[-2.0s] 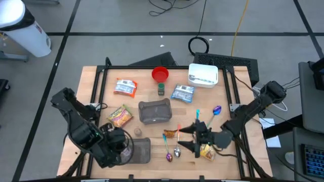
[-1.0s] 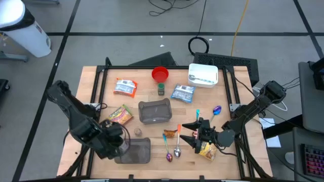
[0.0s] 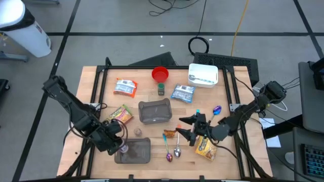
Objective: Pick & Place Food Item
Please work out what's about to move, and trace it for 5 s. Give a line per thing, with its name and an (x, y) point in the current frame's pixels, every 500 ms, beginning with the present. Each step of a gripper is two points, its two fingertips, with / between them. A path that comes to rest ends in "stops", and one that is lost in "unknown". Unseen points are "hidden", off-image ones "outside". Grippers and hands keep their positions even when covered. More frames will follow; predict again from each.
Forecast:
robot's left gripper: (118, 139)/(120, 145) (122, 138)/(125, 145) (122, 138)/(125, 145) (121, 140)/(124, 147) (120, 140)/(123, 147) (121, 139)/(124, 146) (120, 140)/(123, 146) (119, 138)/(124, 147) (119, 138)/(124, 147) (118, 137)/(122, 145) (119, 131)/(123, 138)

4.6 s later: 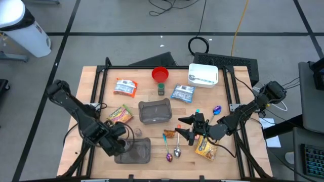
robot's left gripper: (118, 135)/(122, 143) (122, 129)/(126, 136) (137, 118)/(141, 125) (154, 107)/(157, 114) (159, 98)/(163, 106) (150, 76)/(153, 84) (148, 79)/(150, 86) (147, 71)/(150, 78) stops
robot's right gripper: (175, 129)/(178, 120) (175, 129)/(178, 120) (175, 129)/(178, 120) (176, 126)/(179, 117) (185, 93)/(190, 89) (184, 88)/(191, 88) (188, 98)/(196, 97) (189, 101)/(196, 101) (190, 99)/(193, 100) (191, 99)/(192, 99) (186, 98)/(186, 98)

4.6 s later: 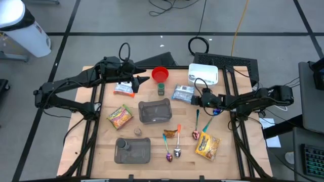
blue snack packet: (183, 94) (183, 94) (183, 94) (188, 86) (188, 94) (185, 108) (186, 112) (188, 114) (184, 119) (182, 118) (177, 106)
robot's left gripper: (147, 71)/(150, 77) (147, 71)/(150, 77) (147, 72)/(150, 79) (148, 74)/(150, 81) (150, 78)/(151, 86) (158, 87)/(155, 92) (169, 89)/(166, 91) (170, 84)/(168, 87) (172, 85)/(169, 93) (174, 88)/(172, 97) (175, 94)/(173, 102)
robot's right gripper: (191, 99)/(191, 99) (185, 98)/(185, 98) (186, 88)/(186, 88) (191, 81)/(191, 81) (191, 90)/(191, 90) (190, 104)/(190, 104) (188, 109)/(188, 109) (192, 113)/(192, 113) (188, 119)/(188, 119) (183, 109)/(183, 109) (177, 99)/(177, 99)

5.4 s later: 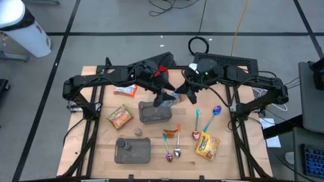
blue snack packet: (173, 100) (173, 97) (173, 96) (173, 96) (173, 96) (172, 95) (172, 95) (172, 94) (172, 93) (177, 90) (172, 92)
robot's left gripper: (176, 91)/(176, 99) (176, 86)/(176, 94) (176, 90)/(176, 90) (176, 90)/(176, 90) (174, 94)/(174, 94) (173, 92)/(173, 92) (173, 91)/(173, 91) (173, 91)/(173, 91) (173, 89)/(172, 90) (169, 77)/(168, 84) (167, 75)/(165, 83)
robot's right gripper: (175, 92)/(175, 92) (173, 90)/(173, 90) (173, 89)/(173, 89) (174, 84)/(174, 80) (181, 80)/(180, 73) (181, 91)/(181, 85) (183, 92)/(183, 87) (184, 91)/(184, 90) (183, 89)/(183, 89) (182, 88)/(182, 88) (182, 91)/(182, 91)

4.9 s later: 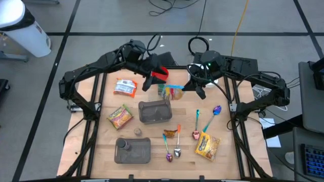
blue snack packet: (172, 92) (172, 94) (176, 96) (177, 96) (176, 96) (175, 96) (174, 96) (166, 85) (151, 75) (144, 70) (148, 81)
robot's left gripper: (167, 75)/(166, 83) (171, 81)/(169, 88) (173, 85)/(171, 92) (175, 81)/(174, 89) (173, 85)/(171, 92) (172, 88)/(172, 89) (172, 88)/(172, 88) (165, 80)/(165, 80) (147, 71)/(147, 71) (139, 64)/(139, 64) (146, 82)/(146, 82)
robot's right gripper: (182, 90)/(182, 90) (179, 93)/(179, 93) (178, 93)/(178, 93) (176, 92)/(176, 92) (176, 93)/(176, 93) (176, 93)/(176, 93) (176, 92)/(176, 92) (175, 85)/(176, 80) (176, 71)/(178, 66) (184, 66)/(187, 60) (195, 71)/(198, 66)

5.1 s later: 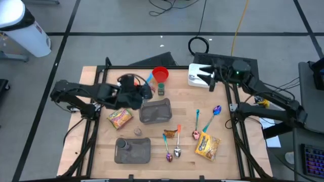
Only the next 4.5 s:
blue snack packet: (149, 84) (158, 90) (166, 97) (175, 103) stops
robot's left gripper: (147, 85)/(147, 85) (146, 92)/(146, 92) (157, 95)/(157, 95) (173, 101)/(173, 101) (176, 100)/(176, 100) (176, 100)/(176, 100) (176, 101)/(176, 101) (177, 100)/(178, 100) (177, 100)/(178, 101) (176, 98)/(177, 100)
robot's right gripper: (197, 75)/(199, 69) (200, 82)/(201, 77) (199, 84)/(200, 79) (196, 95)/(193, 89) (187, 99)/(184, 94) (186, 100)/(183, 96) (184, 98)/(184, 98) stops

